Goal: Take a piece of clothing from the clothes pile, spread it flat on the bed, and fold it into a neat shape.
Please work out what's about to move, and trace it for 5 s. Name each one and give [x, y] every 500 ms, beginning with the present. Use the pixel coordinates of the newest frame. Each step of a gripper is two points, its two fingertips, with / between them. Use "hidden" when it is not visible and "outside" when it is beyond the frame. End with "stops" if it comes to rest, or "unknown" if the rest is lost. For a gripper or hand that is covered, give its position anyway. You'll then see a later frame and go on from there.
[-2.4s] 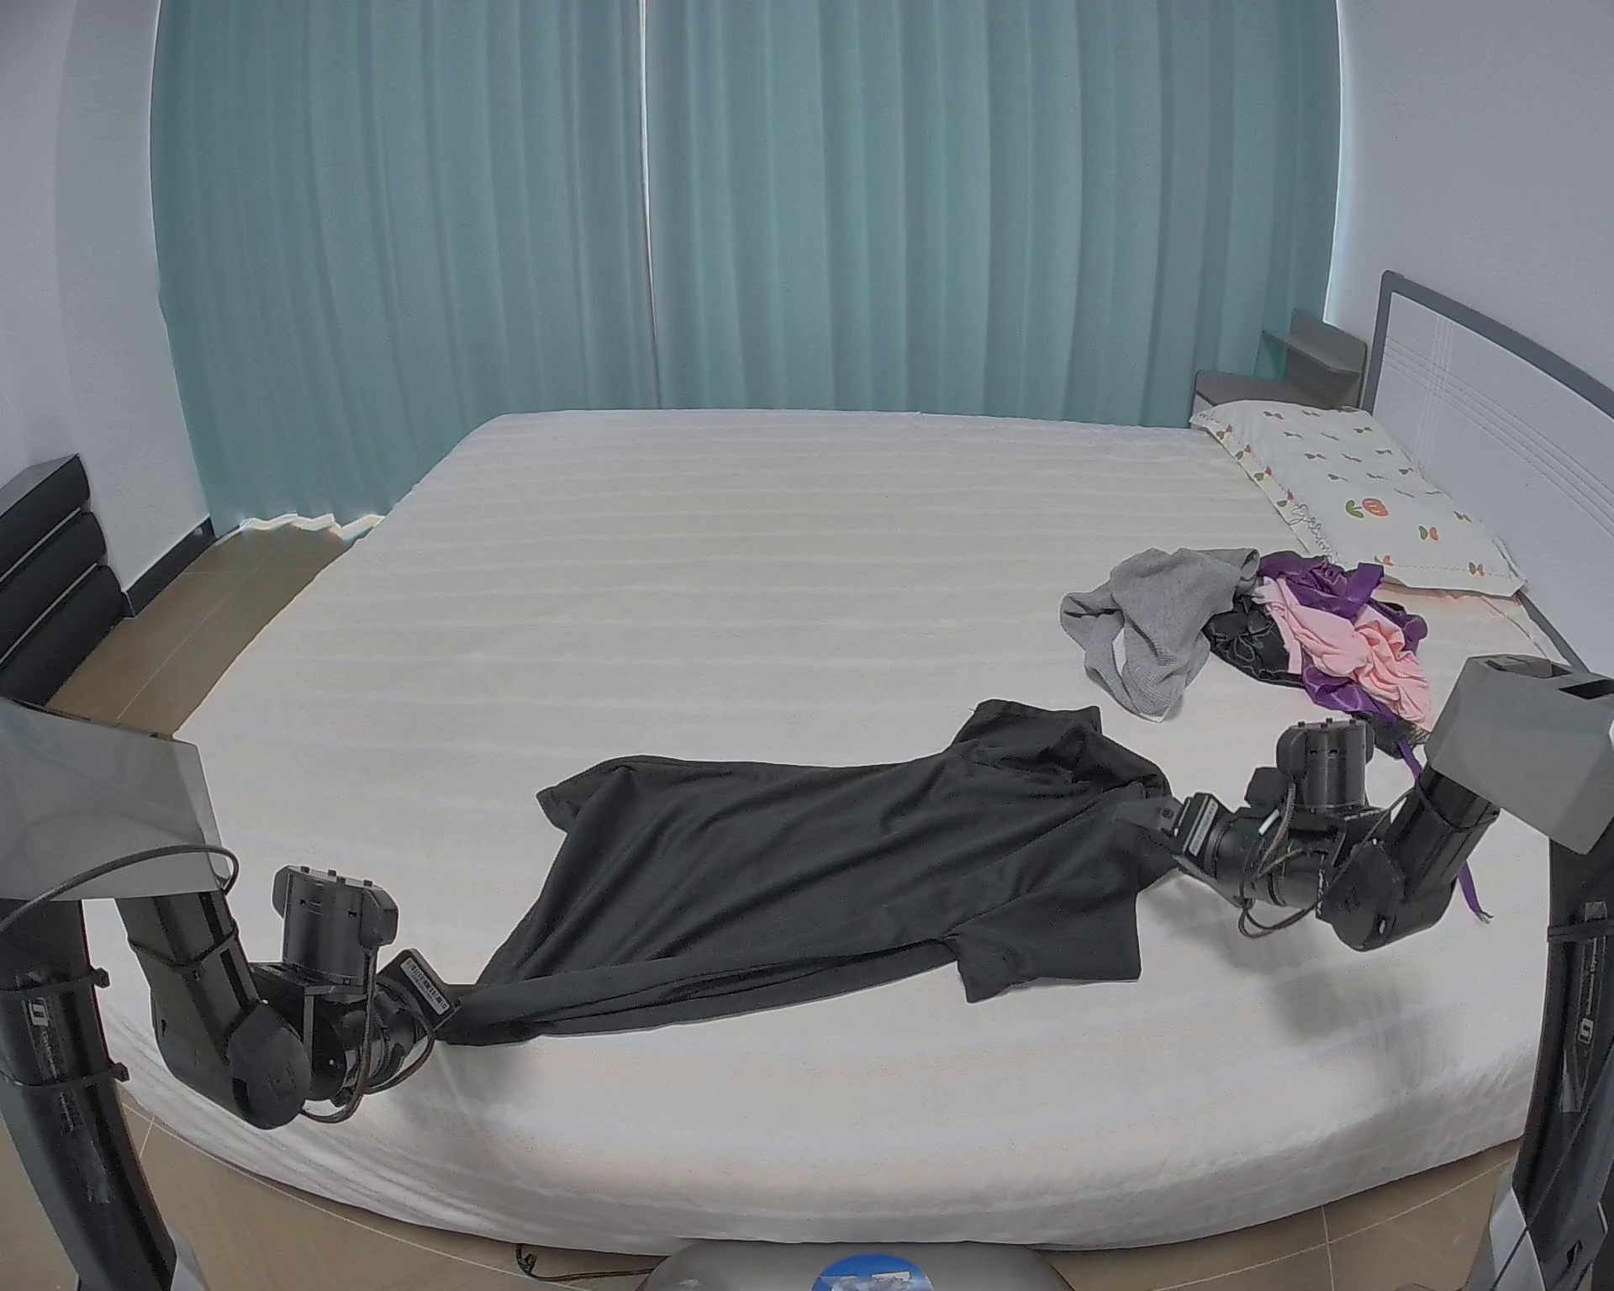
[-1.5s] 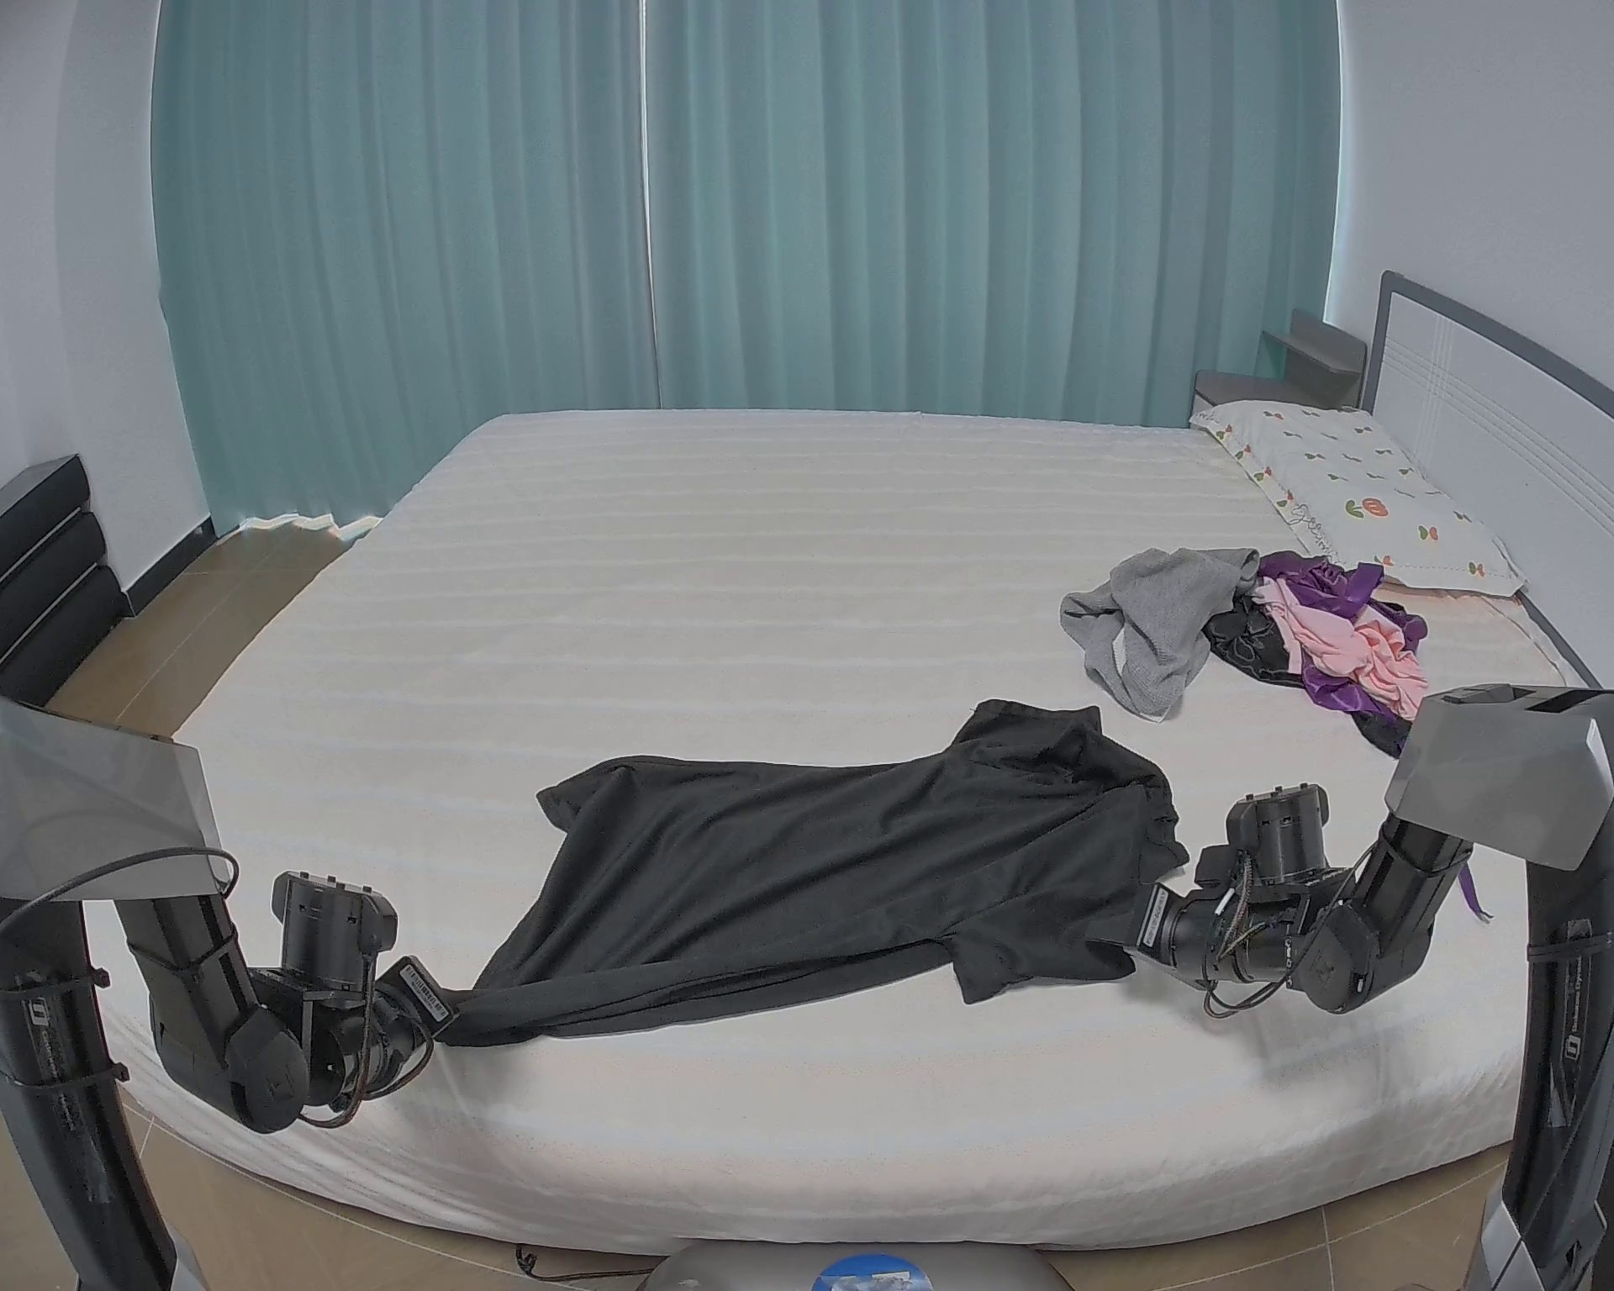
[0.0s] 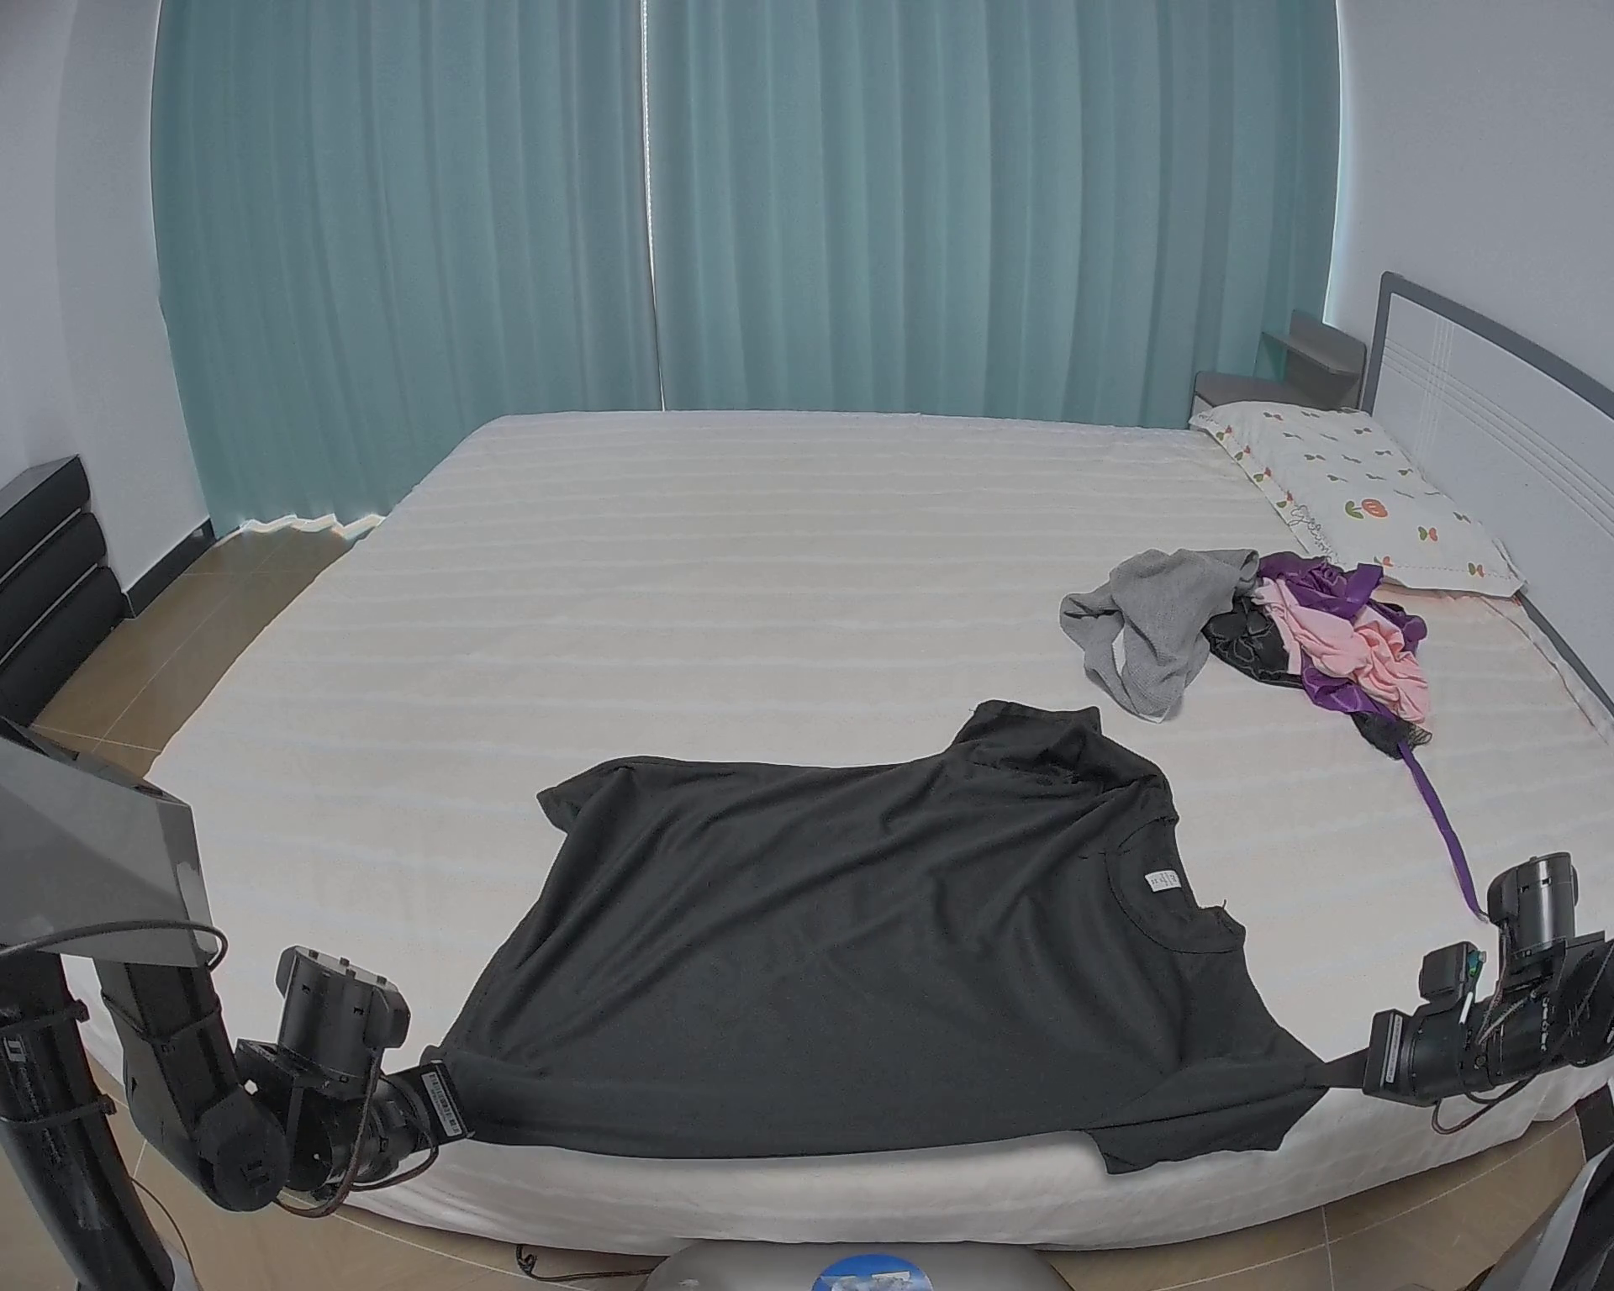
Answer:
black T-shirt: [878, 958] [869, 977] [868, 981] [869, 981] [876, 981] [882, 981] [888, 984] [897, 990] [903, 997] [904, 1016] [905, 1034]
robot's left gripper: [427, 1104]/[433, 1102] [414, 1144]/[471, 1133] [391, 1131]/[498, 1102] [391, 1107]/[492, 1066] [387, 1098]/[485, 1056] [385, 1090]/[483, 1045] [388, 1067]/[481, 1013] [386, 1061]/[476, 1004] [397, 1044]/[483, 980] [423, 1019]/[512, 956] [482, 934]/[567, 863]
robot's right gripper: [1311, 1080]/[1314, 1081] [1263, 1120]/[1316, 1122] [1223, 1033]/[1292, 1051] [1229, 1045]/[1235, 1047] [1267, 1077]/[1271, 1078] [1274, 1098]/[1297, 1100] [1258, 1011]/[1328, 1035] [1260, 985]/[1326, 1017] [1250, 985]/[1316, 1015] [1249, 975]/[1312, 1011] [1246, 957]/[1304, 1004]

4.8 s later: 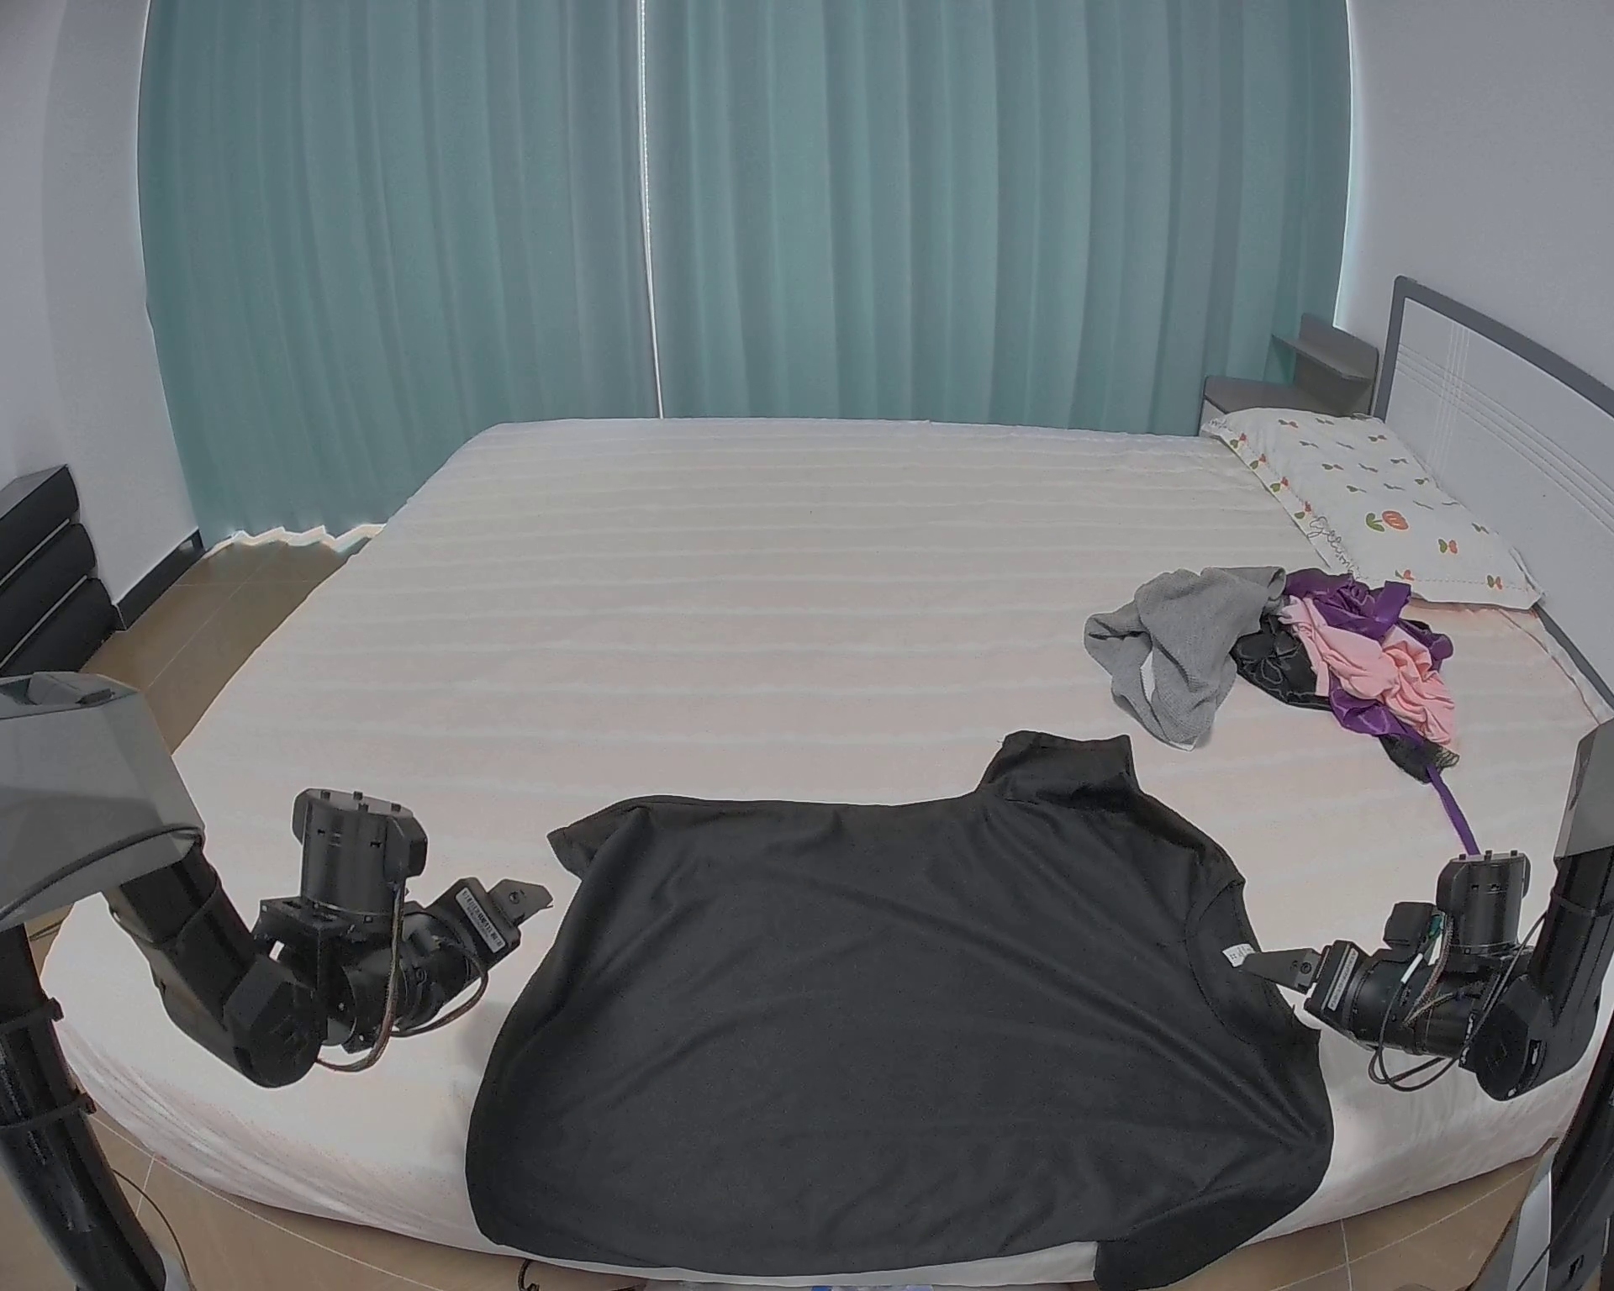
robot's left gripper: [456, 971]/[542, 902] [518, 859]/[594, 786] [529, 851]/[599, 784] [547, 844]/[609, 787] [558, 783]/[562, 779] [534, 750]/[538, 747] [537, 767]/[541, 764] [540, 773]/[544, 770] [542, 775]/[546, 772] [540, 779]/[544, 776] [538, 753]/[542, 750]
robot's right gripper: [1247, 967]/[1308, 1007] [1247, 934]/[1296, 993] [1248, 892]/[1285, 963] [1242, 907]/[1277, 979] [1242, 907]/[1276, 978] [1242, 902]/[1276, 972] [1223, 826]/[1261, 892] [1168, 805]/[1172, 807] [1091, 775]/[1168, 785] [1115, 785]/[1122, 785] [1160, 727]/[1164, 729]

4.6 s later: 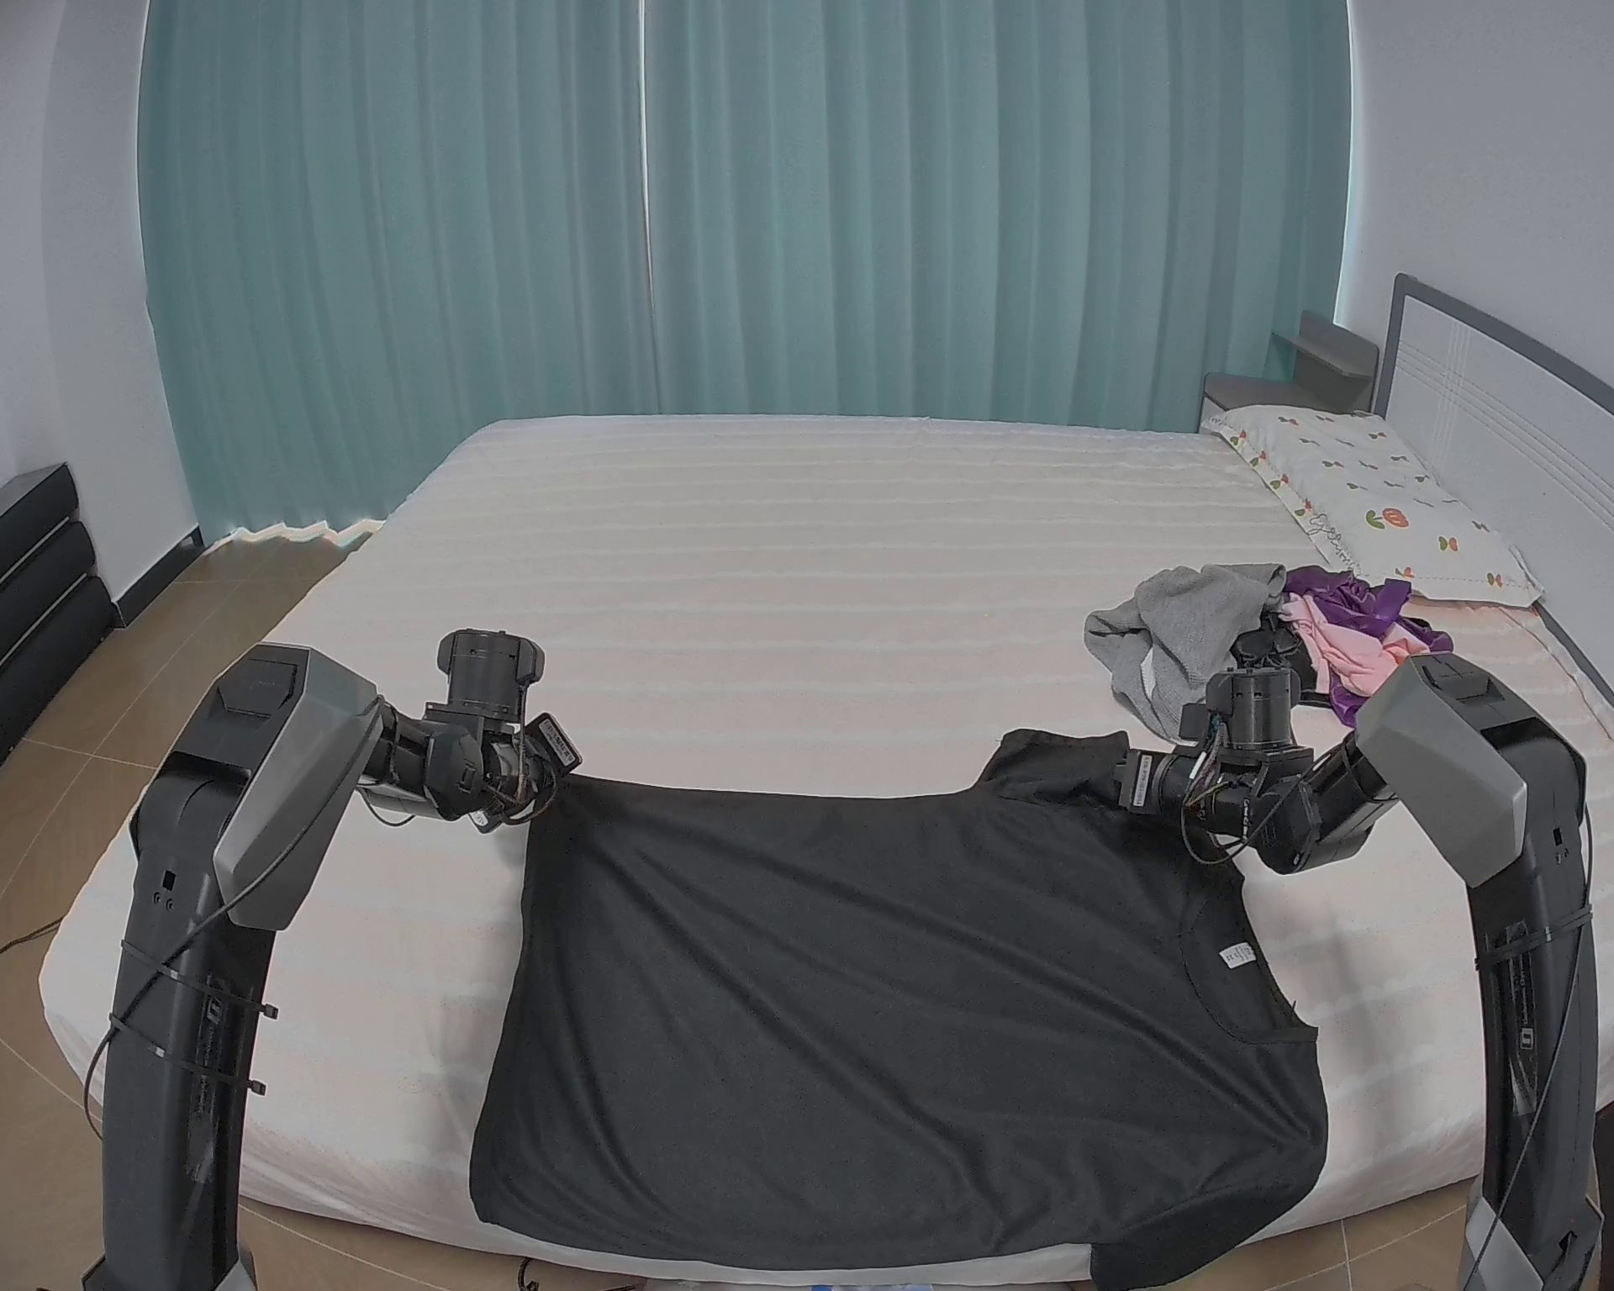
black T-shirt: [890, 1021] [893, 1001] [893, 993] [893, 1004] [893, 1011] [893, 1011] [893, 981] [894, 952] [885, 935] [860, 933] [860, 908]
robot's left gripper: [540, 778]/[544, 774] [535, 745]/[540, 741] [537, 746]/[542, 743] [514, 790]/[576, 742] [479, 841]/[551, 774] [446, 965]/[524, 887] [460, 1053]/[531, 969] [462, 1063]/[530, 979] [468, 1069]/[535, 983] [464, 1078]/[532, 994] [450, 1081]/[534, 1025]
robot's right gripper: [1123, 778]/[1128, 779] [1164, 718]/[1169, 720] [1171, 707]/[1175, 708] [1128, 733]/[1197, 761] [1162, 774]/[1229, 817] [1217, 866]/[1272, 919] [1231, 944]/[1272, 1006] [1230, 959]/[1271, 1021] stops

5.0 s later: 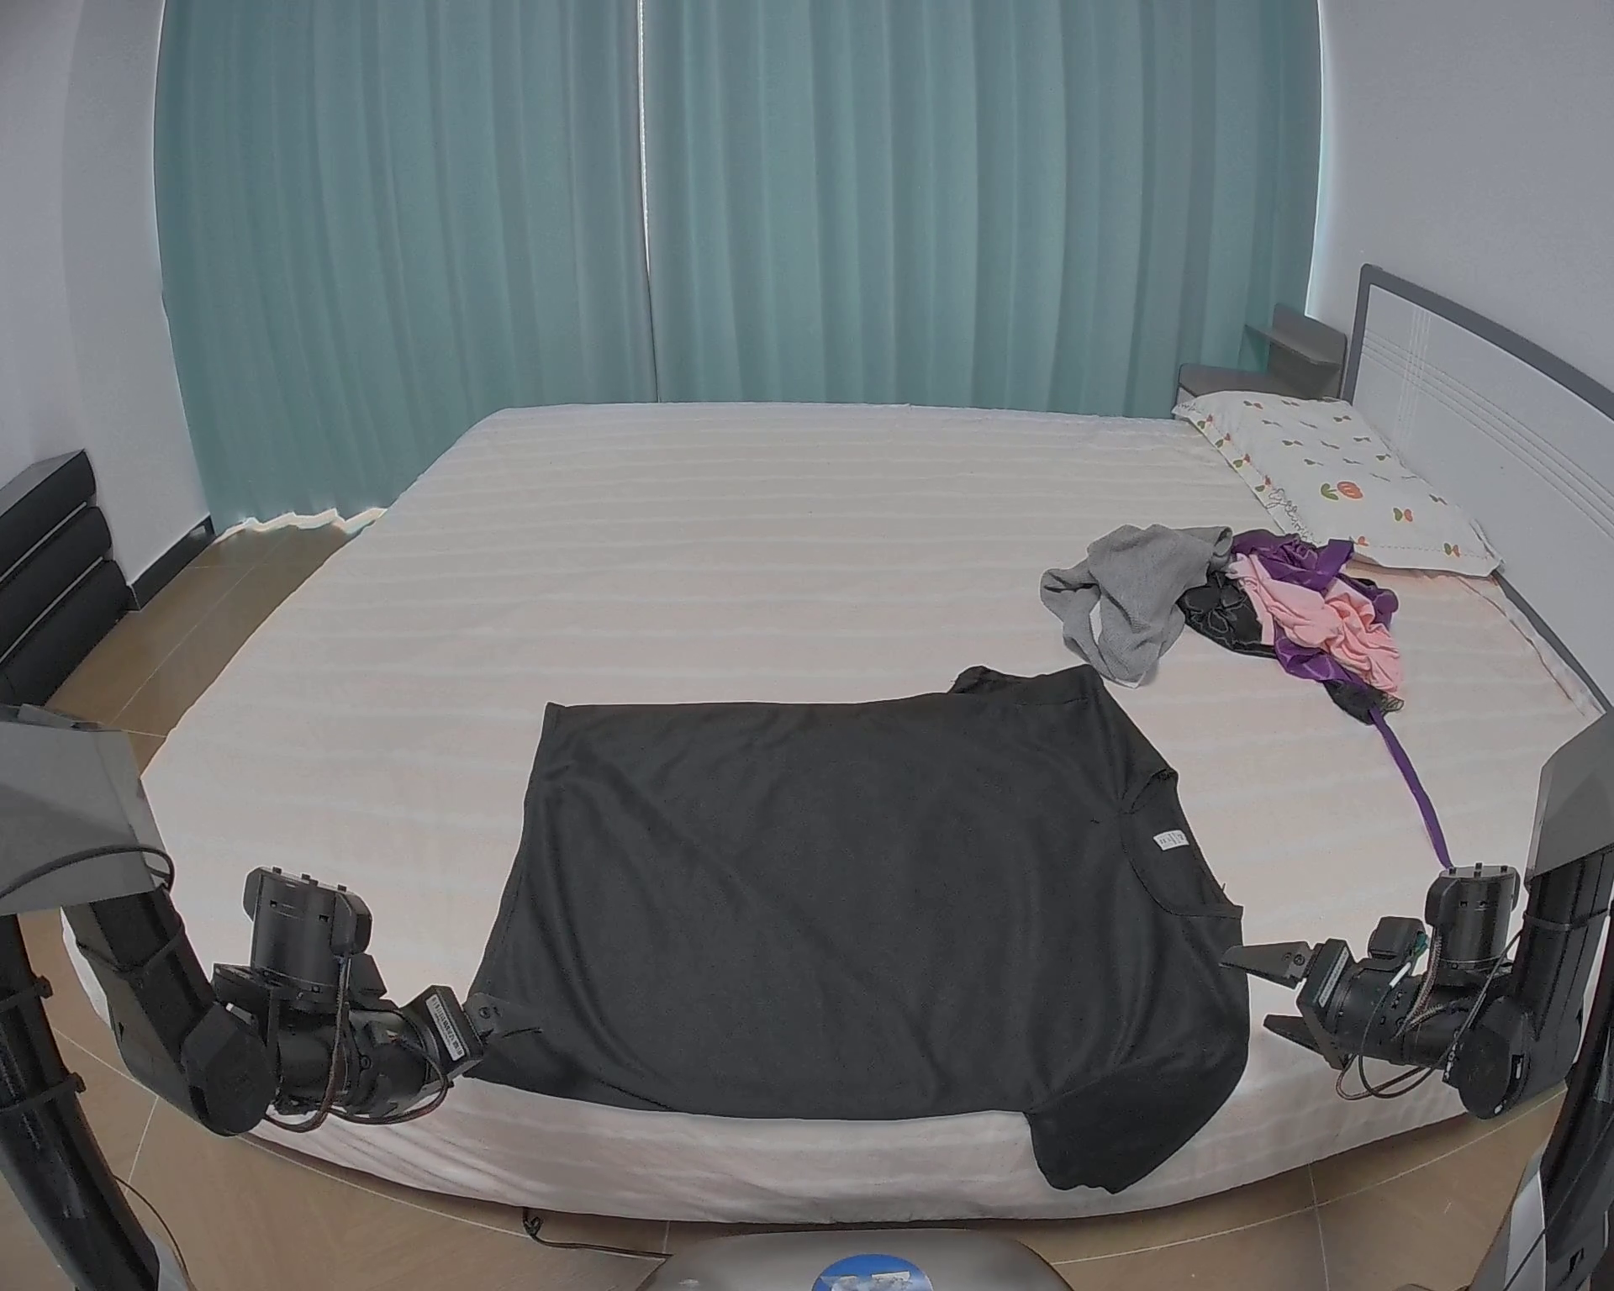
robot's left gripper: [450, 1081]/[534, 1025] [447, 1058]/[536, 1019] [458, 1062]/[544, 1025] [479, 1074]/[485, 1071] [478, 1070]/[484, 1067] stops
robot's right gripper: [1228, 961]/[1269, 1023] [1225, 961]/[1267, 1023] [1225, 960]/[1266, 1022] [1225, 963]/[1267, 1024] [1223, 976]/[1271, 1034] [1222, 964]/[1242, 985] [1227, 911]/[1230, 914] [1220, 920]/[1265, 973] [1215, 966]/[1237, 981] [1232, 897]/[1235, 899] [1206, 880]/[1220, 891]

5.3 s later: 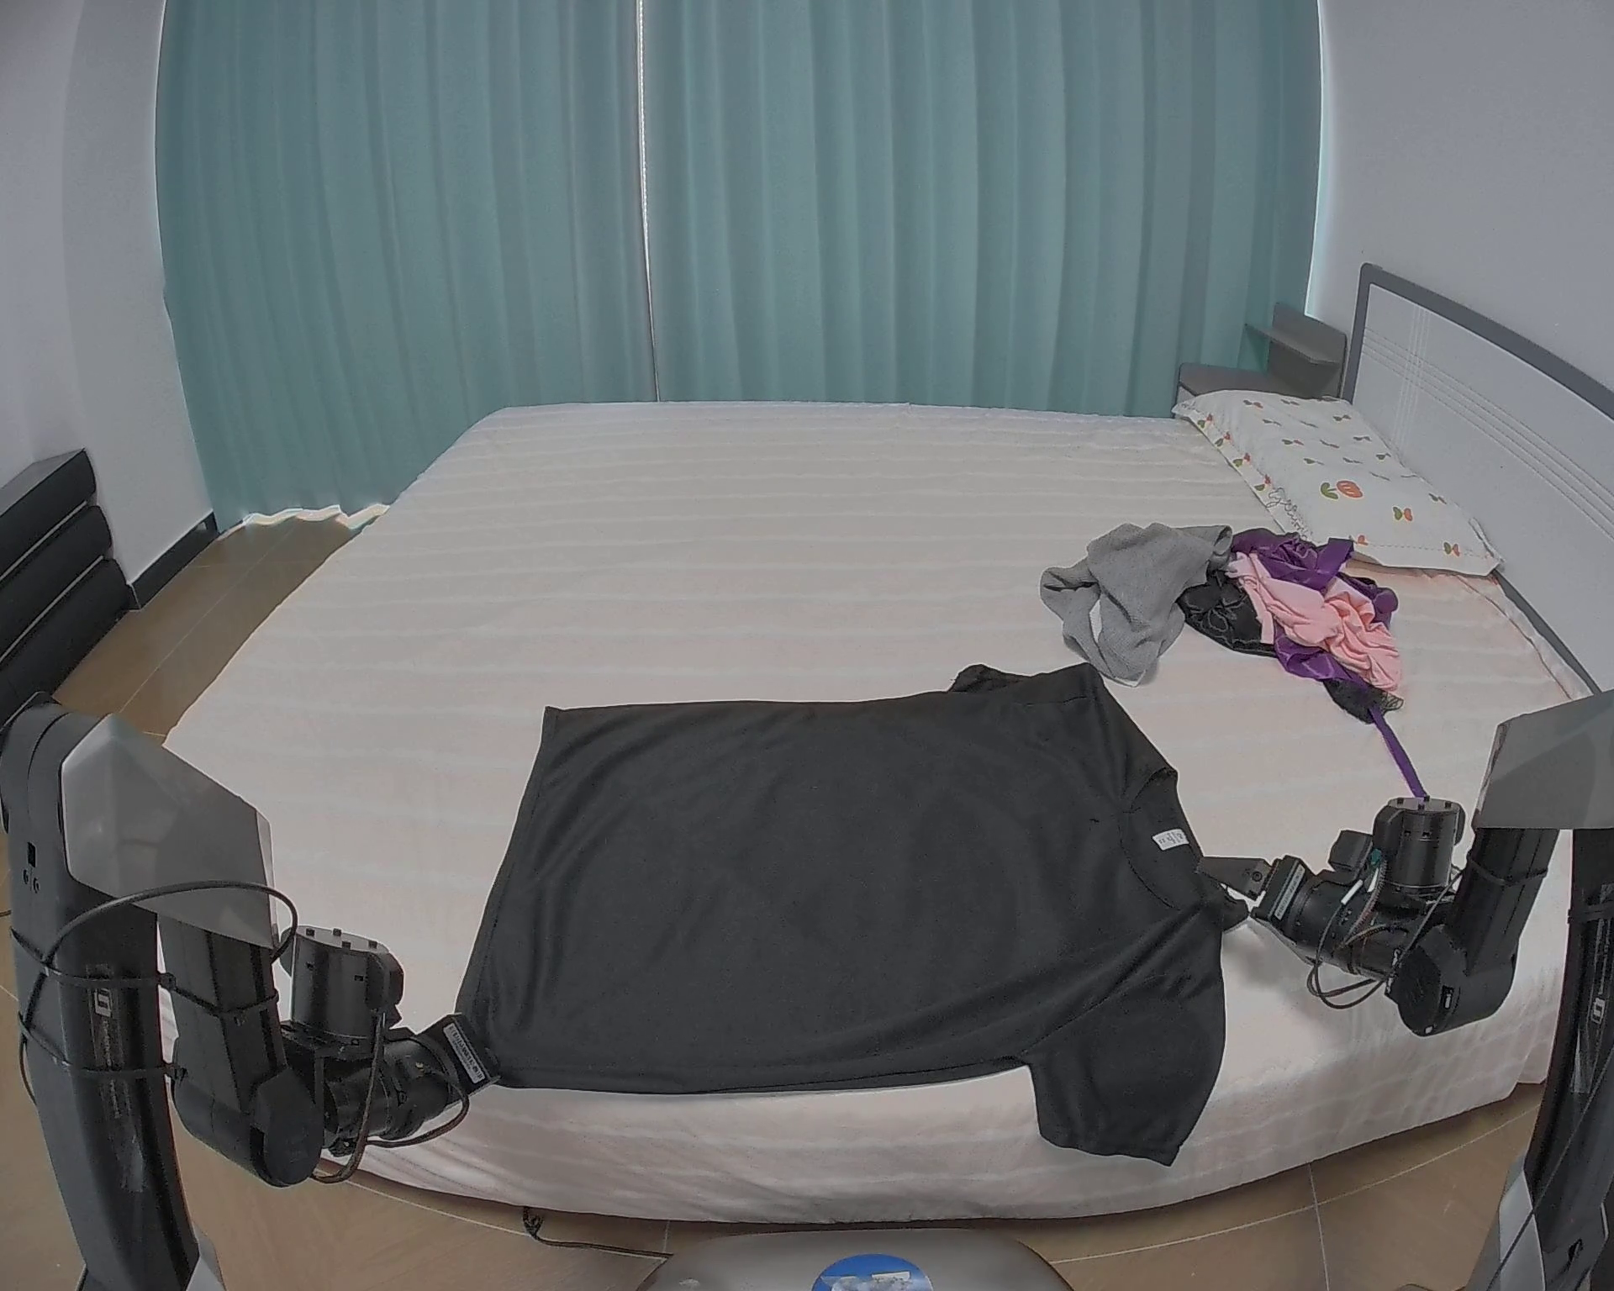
black T-shirt: [855, 898] [855, 898] [855, 898] [855, 898] [858, 901] [862, 905] [867, 911] [870, 923] [870, 940] [872, 961] [873, 976]
robot's left gripper: [484, 1062]/[490, 1059] [484, 1063]/[490, 1060] [483, 1065]/[489, 1062] [484, 1063]/[490, 1060] [483, 1060]/[489, 1057] [480, 1070]/[485, 1066] [474, 1072]/[480, 1069] [464, 1093]/[470, 1091] [453, 1122]/[460, 1121] [457, 1163]/[464, 1162] [452, 1190]/[460, 1190]
robot's right gripper: [1202, 870]/[1253, 916] [1184, 998]/[1241, 1024] [1160, 1012]/[1219, 1031] [1201, 1045]/[1204, 1046] [1239, 1054]/[1243, 1056] [1244, 1094]/[1247, 1095] [1259, 1118]/[1262, 1119] [1278, 1125]/[1282, 1125] [1284, 1134]/[1288, 1133] [1293, 1147]/[1296, 1147] [1302, 1154]/[1305, 1153]

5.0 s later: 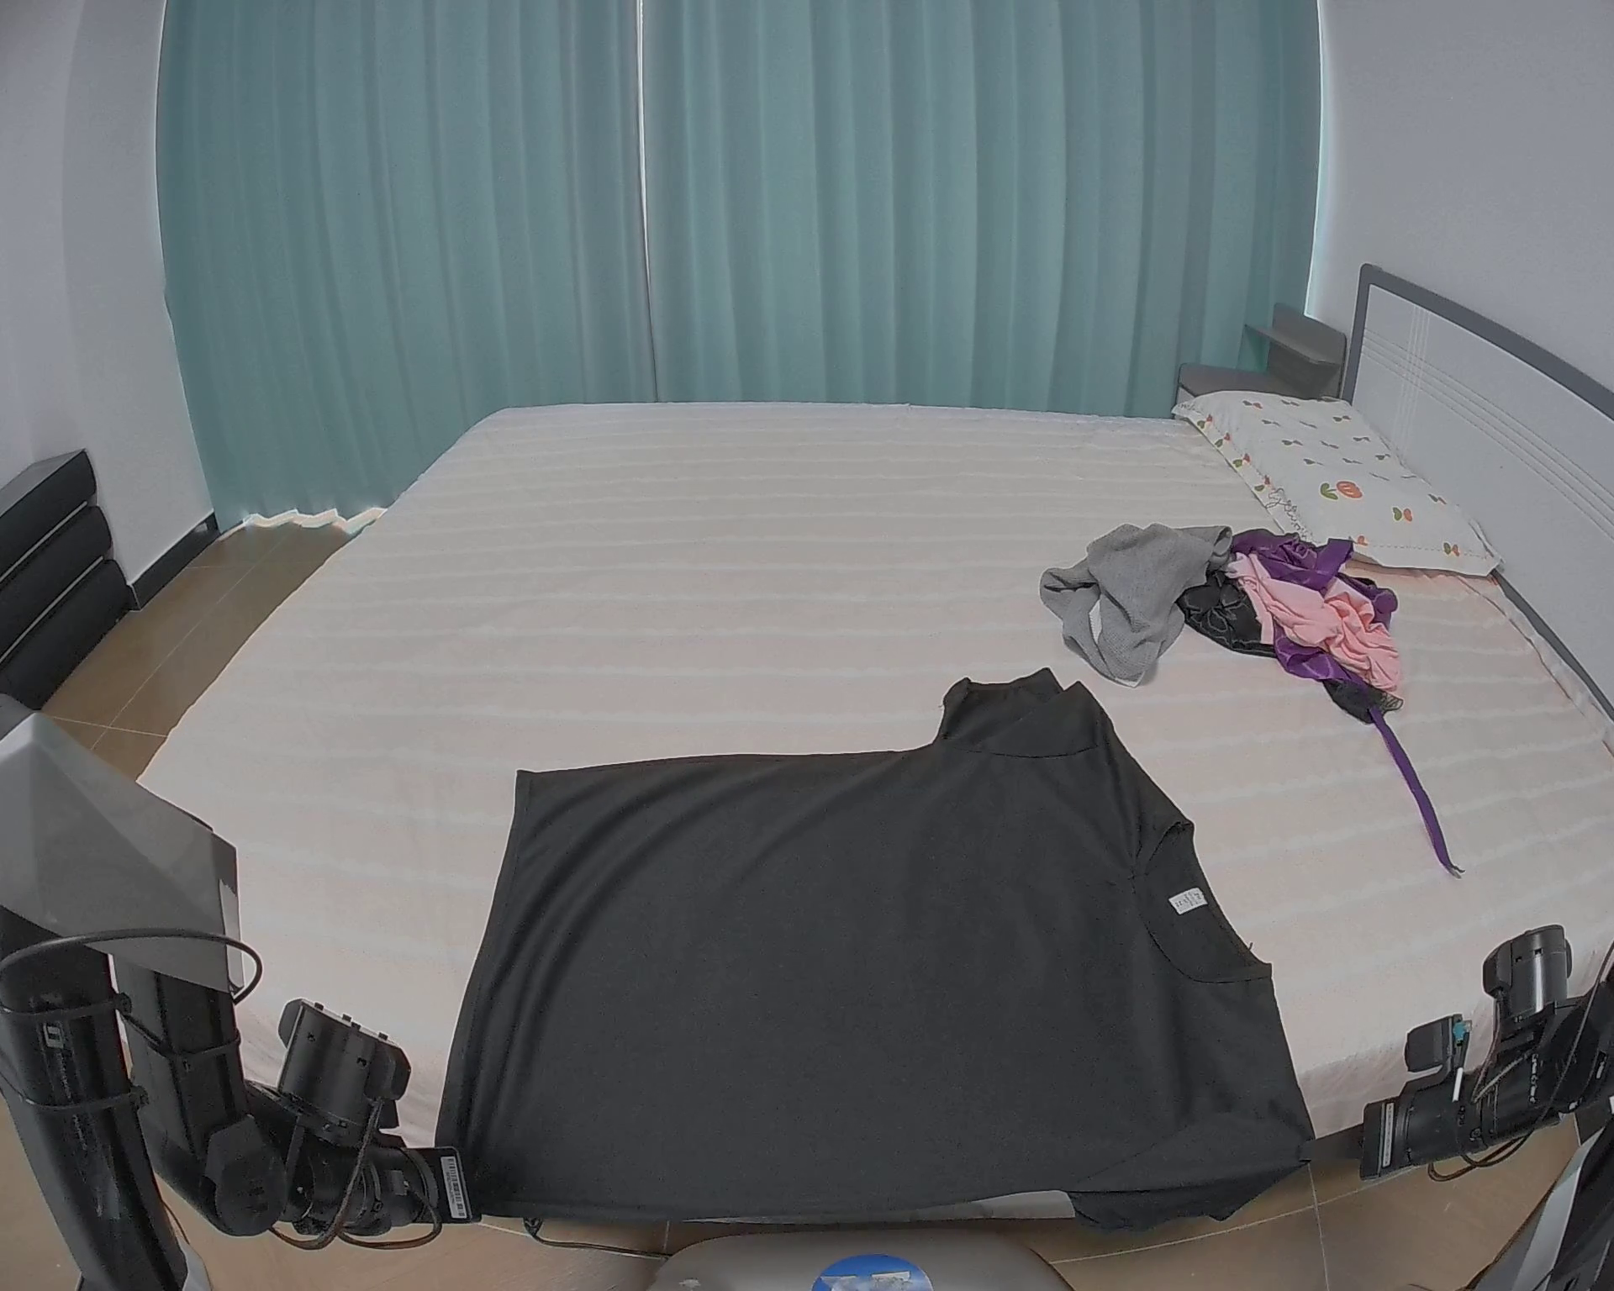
black T-shirt: [873, 976] [873, 981] [883, 935] [882, 930] [881, 924] [880, 920] [879, 916] [878, 913] [878, 913] [878, 937] [880, 957]
robot's left gripper: [452, 1190]/[460, 1190] [453, 1183]/[461, 1183] [451, 1055]/[459, 1053] [446, 999]/[453, 996] [433, 1000]/[440, 997] [451, 965]/[458, 961] [480, 943]/[487, 940] [475, 955]/[529, 921] [428, 948]/[512, 886] [433, 960]/[506, 881] [456, 1015]/[531, 935]
robot's right gripper: [1302, 1154]/[1305, 1153] [1309, 1151]/[1313, 1150] [1318, 1055]/[1321, 1055] [1299, 977]/[1303, 977] [1307, 966]/[1311, 966] [1297, 936]/[1301, 937] [1244, 911]/[1248, 911] [1207, 911]/[1237, 918] [1195, 899]/[1263, 937] [1210, 924]/[1270, 977] [1204, 949]/[1264, 1001]

